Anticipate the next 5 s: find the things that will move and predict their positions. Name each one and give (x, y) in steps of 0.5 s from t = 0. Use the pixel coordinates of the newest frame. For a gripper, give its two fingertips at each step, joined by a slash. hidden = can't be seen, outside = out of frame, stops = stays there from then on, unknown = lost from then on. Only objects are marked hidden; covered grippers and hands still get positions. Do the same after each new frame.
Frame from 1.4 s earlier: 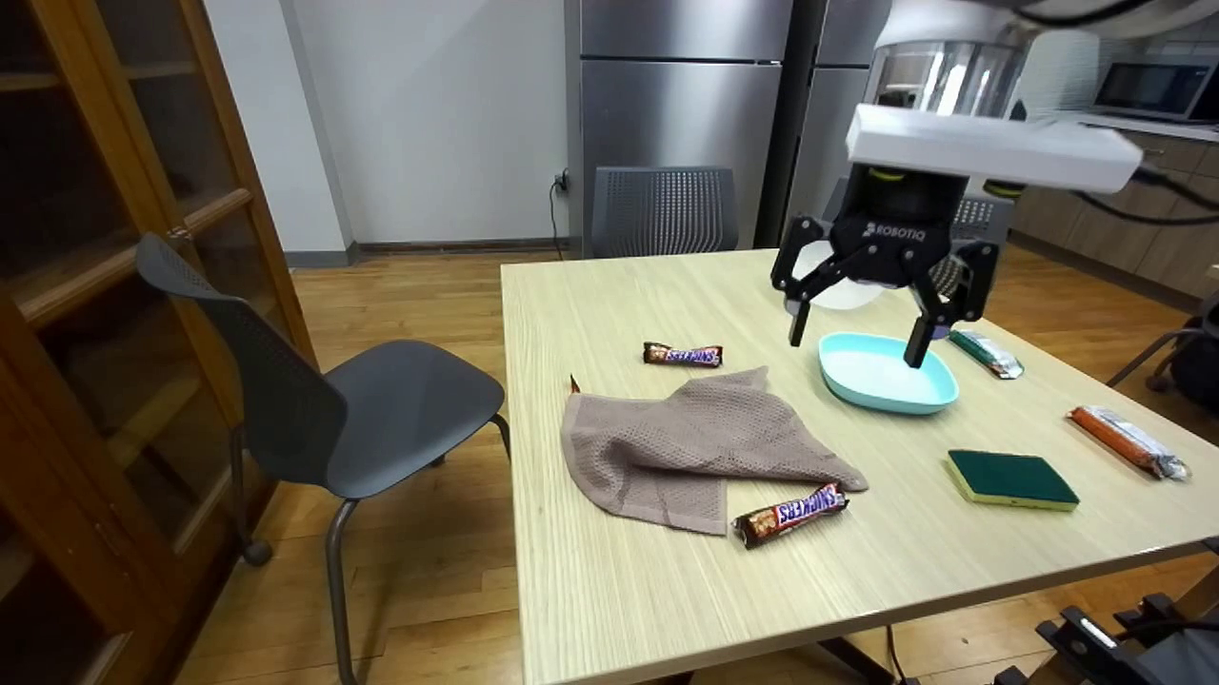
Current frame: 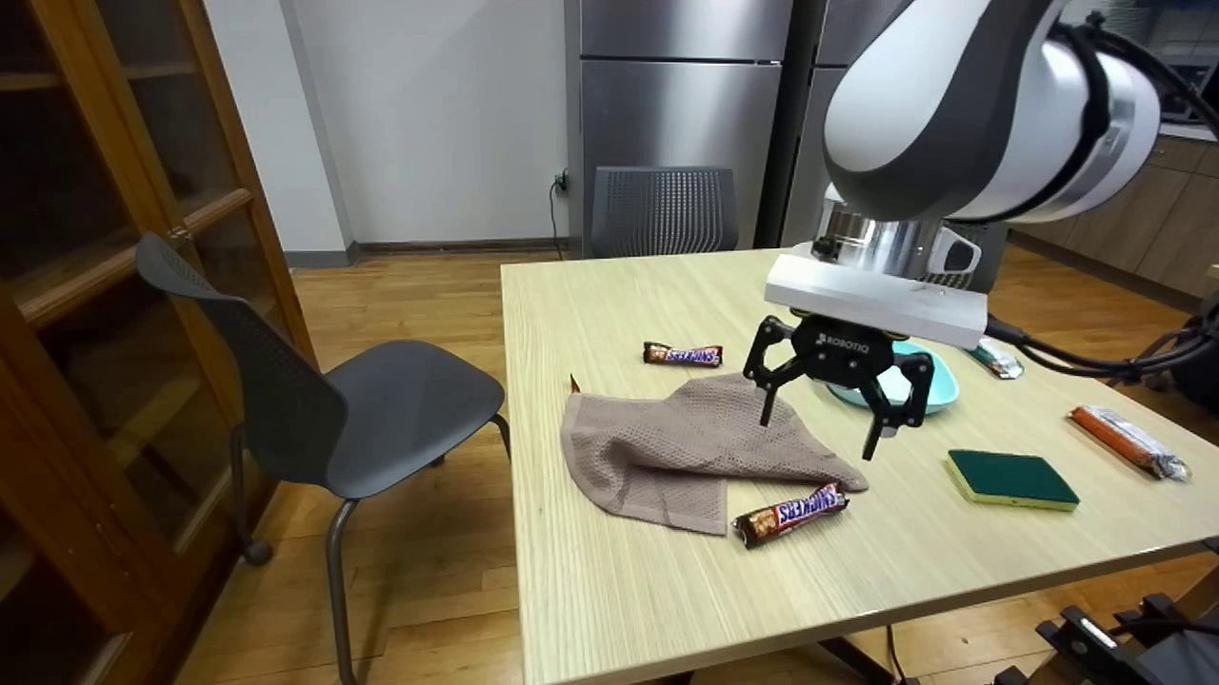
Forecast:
Snickers bar: (790, 514) (789, 514) (788, 514) (784, 513) (758, 506) (772, 499) (791, 451) (810, 384) (842, 343) (870, 311) (873, 314)
gripper: (861, 450)/(768, 423) (834, 501)/(749, 469) (822, 530)/(742, 497) (798, 528)/(742, 501) (765, 511)/(747, 502) (791, 516)/(776, 510) (799, 461)/(785, 455) (813, 395)/(802, 390) (847, 351)/(837, 346) (868, 317)/(860, 312) (868, 325)/(863, 320)

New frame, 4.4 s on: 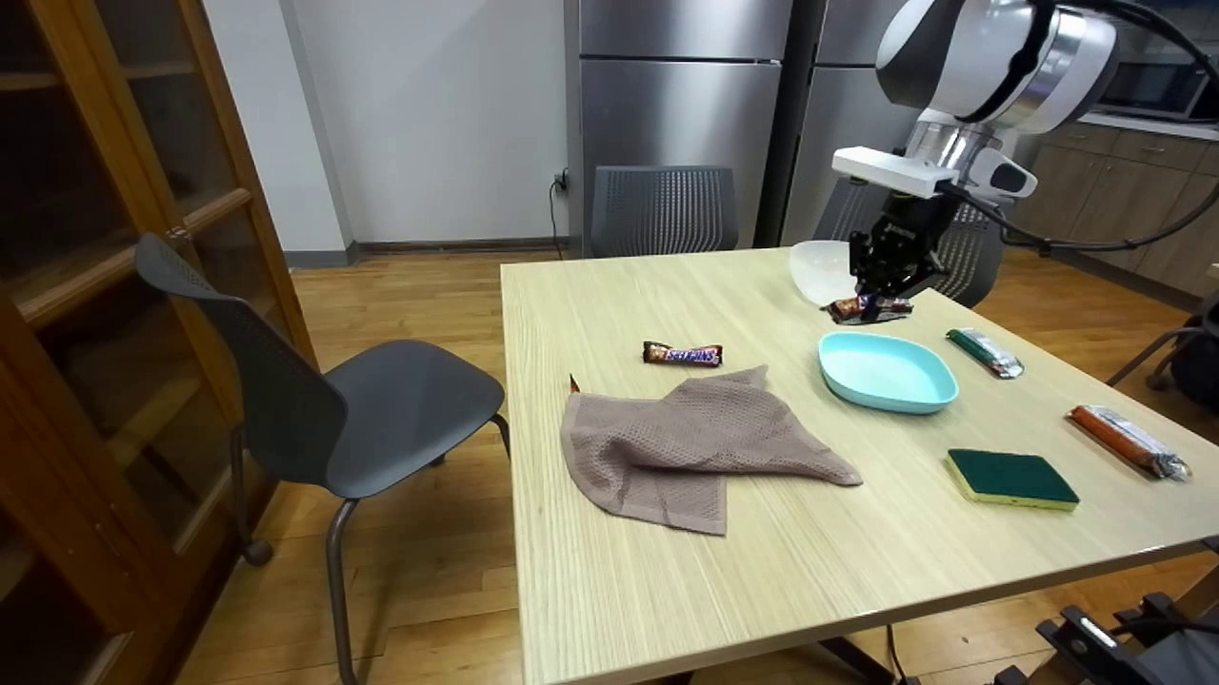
Snickers bar: (869, 310) (874, 312) (866, 329) (866, 339) (867, 349) stops
gripper: (867, 321)/(858, 316) (869, 321)/(863, 316) (860, 338)/(856, 334) (859, 349)/(857, 344) (852, 337)/(842, 320) (819, 322)/(800, 299) (768, 320)/(746, 297) (752, 328)/(729, 304) (752, 327)/(729, 304) (751, 329)/(728, 305) (732, 350)/(712, 324)

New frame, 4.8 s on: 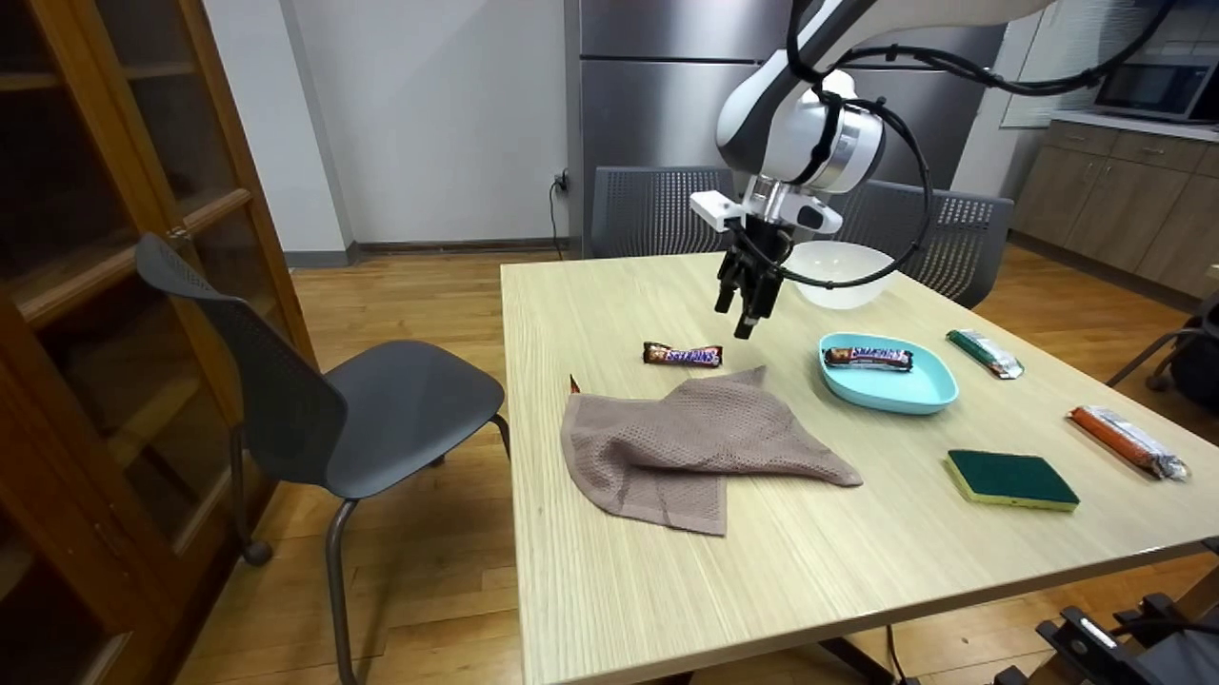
Snickers bar: (682, 354) (682, 354) (682, 354) (682, 355) (683, 354) (689, 347) (708, 331) (747, 332) (803, 335) (857, 343) (882, 358)
gripper: (743, 336)/(721, 312) (722, 369)/(702, 341) (718, 367)/(701, 340) (715, 367)/(705, 351) (714, 366)/(708, 357) (717, 355)/(713, 347) (735, 342)/(730, 335) (769, 347)/(764, 339) (838, 342)/(831, 335) (895, 357)/(887, 350) (924, 366)/(915, 359)

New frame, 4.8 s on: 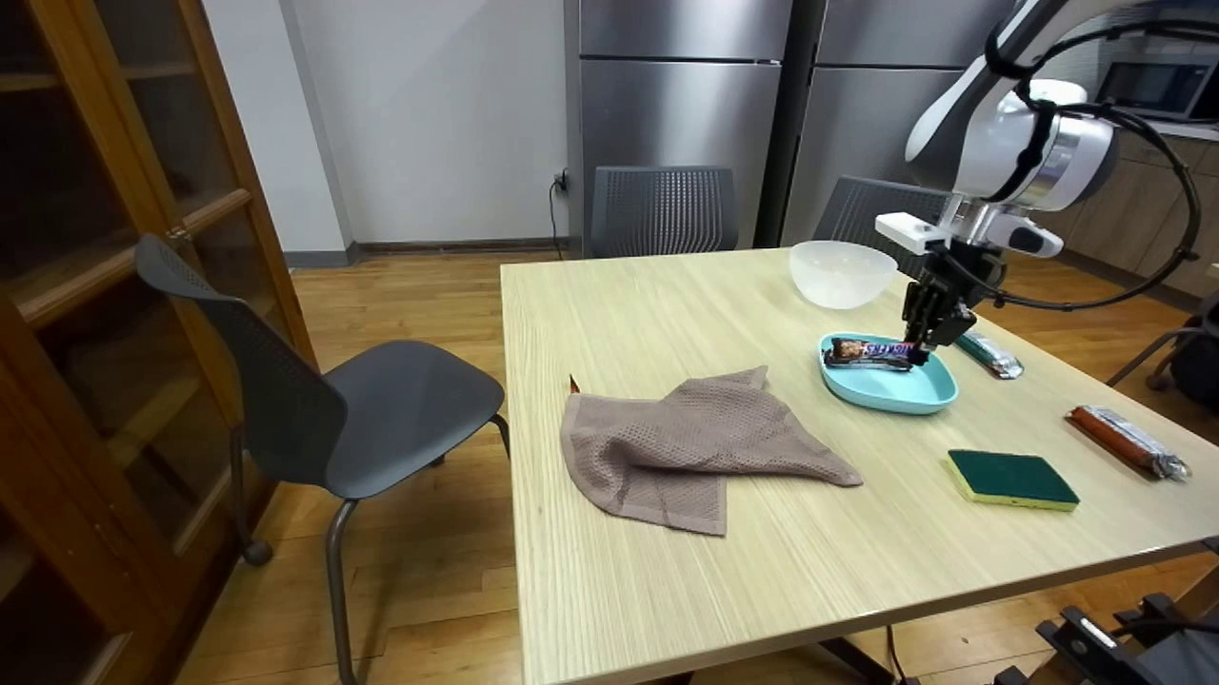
Snickers bar: (878, 352) (887, 368) (896, 384) stops
gripper: (915, 364)/(907, 356) (934, 369)/(924, 360) (952, 371)/(923, 347) (978, 369)/(946, 342) (1020, 358)/(979, 331) (1046, 354)/(993, 330) (1046, 354)/(993, 330) (1045, 355)/(992, 331) (1040, 328)/(976, 309) (1047, 303)/(979, 296) (1042, 305)/(977, 303)

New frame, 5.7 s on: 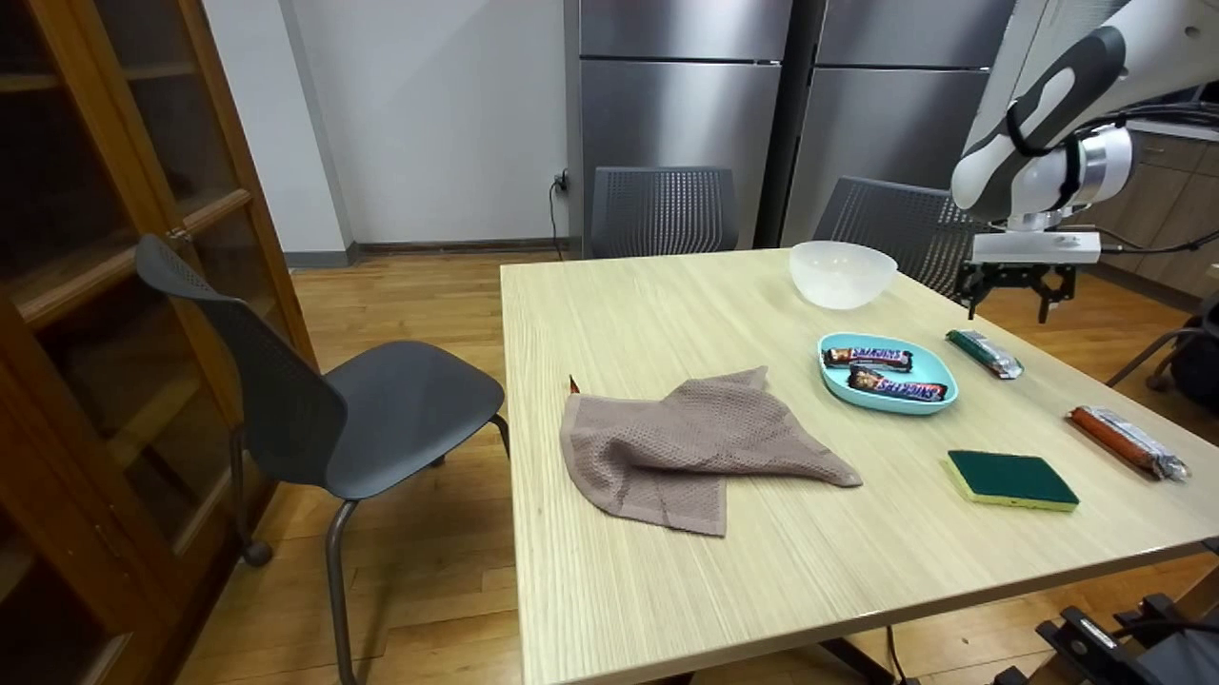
green and silver snack bar: (985, 352) (985, 352) (985, 352) (987, 352) (992, 351) (990, 345) (988, 339) (977, 342) (961, 346) (943, 350) (930, 355)
gripper: (1040, 318)/(975, 317) (1029, 329)/(969, 332) (1021, 337)/(966, 343) (1014, 345)/(970, 351) (998, 348)/(979, 351) (1004, 346)/(984, 349) (996, 338)/(976, 340) (981, 339)/(961, 340) (964, 345)/(945, 347) (941, 341)/(926, 348) (921, 348)/(914, 360)

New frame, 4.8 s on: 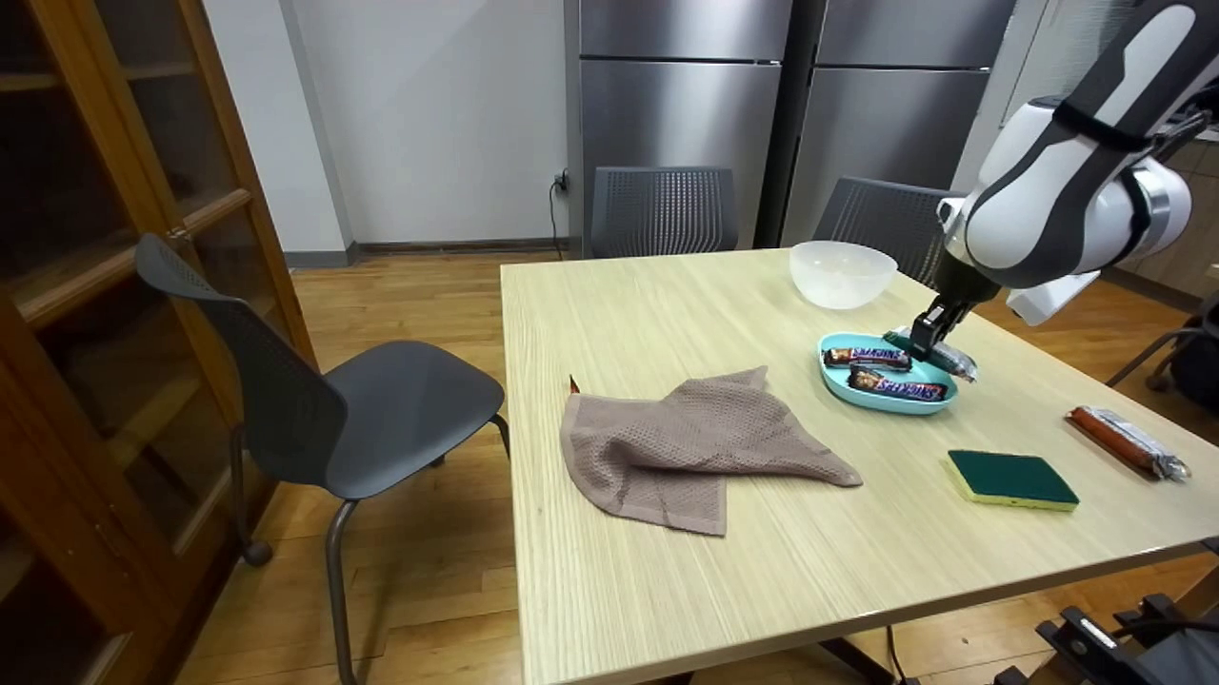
green and silver snack bar: (931, 354) (928, 357) (928, 356) (918, 356) (907, 356) (896, 372) stops
gripper: (927, 346)/(917, 357) (918, 351)/(915, 365) (916, 349)/(918, 364) (906, 348)/(909, 363) (894, 351)/(897, 366) (889, 337)/(894, 369) (921, 334)/(919, 371) (984, 326)/(962, 356) (1041, 348)/(997, 363) (1104, 376)/(1042, 375) (1142, 398)/(1072, 391)

